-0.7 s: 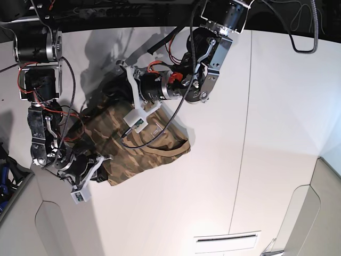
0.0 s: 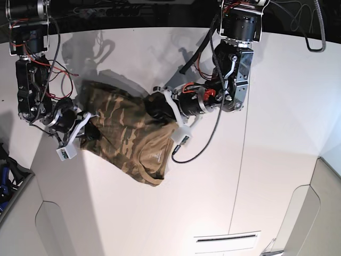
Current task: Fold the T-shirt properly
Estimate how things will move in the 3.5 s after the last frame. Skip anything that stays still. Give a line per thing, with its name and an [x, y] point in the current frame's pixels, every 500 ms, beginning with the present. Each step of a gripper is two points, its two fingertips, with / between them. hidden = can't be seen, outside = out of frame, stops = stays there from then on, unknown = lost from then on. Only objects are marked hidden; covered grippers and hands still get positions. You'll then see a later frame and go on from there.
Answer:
camouflage T-shirt: [129, 133] [137, 127] [144, 121] [150, 116] stops
robot's left gripper: [149, 114]/[145, 111] [171, 128]/[166, 125] [200, 126]/[195, 122] [253, 78]/[248, 75] [269, 1]/outside outside outside outside
robot's right gripper: [99, 138]/[98, 138] [138, 94]/[138, 94] [137, 98]/[136, 98] [113, 57]/[113, 58] outside outside outside outside

